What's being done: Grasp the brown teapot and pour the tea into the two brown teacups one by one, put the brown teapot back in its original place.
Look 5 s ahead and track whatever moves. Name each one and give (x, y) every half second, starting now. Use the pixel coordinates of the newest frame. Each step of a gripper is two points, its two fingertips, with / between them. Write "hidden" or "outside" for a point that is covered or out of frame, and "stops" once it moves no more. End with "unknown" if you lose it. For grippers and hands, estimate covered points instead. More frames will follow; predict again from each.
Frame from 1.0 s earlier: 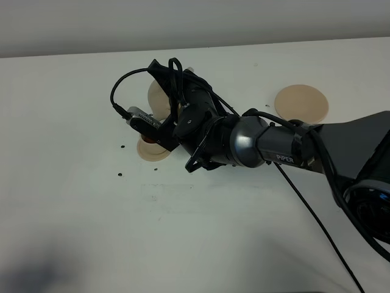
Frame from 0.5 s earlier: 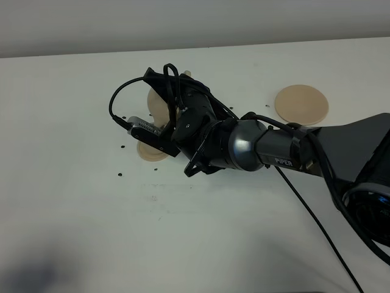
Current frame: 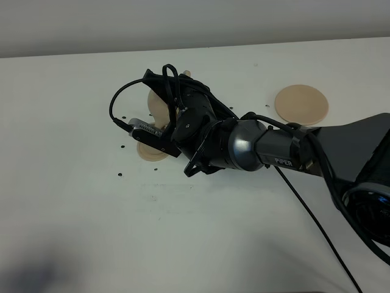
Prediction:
brown teapot: (169, 103) (167, 101) (165, 99) (164, 97) (163, 96) (162, 97) (161, 98) (158, 94) (171, 98) (178, 100) (177, 117)
black robot gripper: (182, 83)/(191, 86) (179, 80)/(188, 83) (176, 78)/(185, 80) (173, 75)/(183, 78) (172, 74)/(181, 76) (170, 75)/(179, 76) (167, 75)/(176, 77) (166, 72)/(175, 74) (183, 78)/(192, 83) (198, 91)/(203, 99) (202, 119)/(206, 121)

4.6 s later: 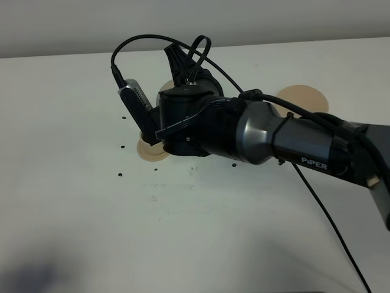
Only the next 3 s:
brown teapot: (178, 100) (177, 124) (176, 148) (202, 136) (264, 99) (305, 88) (299, 93)
black robot gripper: (200, 95)/(204, 103) (202, 128)/(207, 128) (204, 161)/(209, 153) (228, 150)/(234, 142) (285, 116)/(292, 109) (322, 107)/(330, 100) (316, 112)/(323, 106)

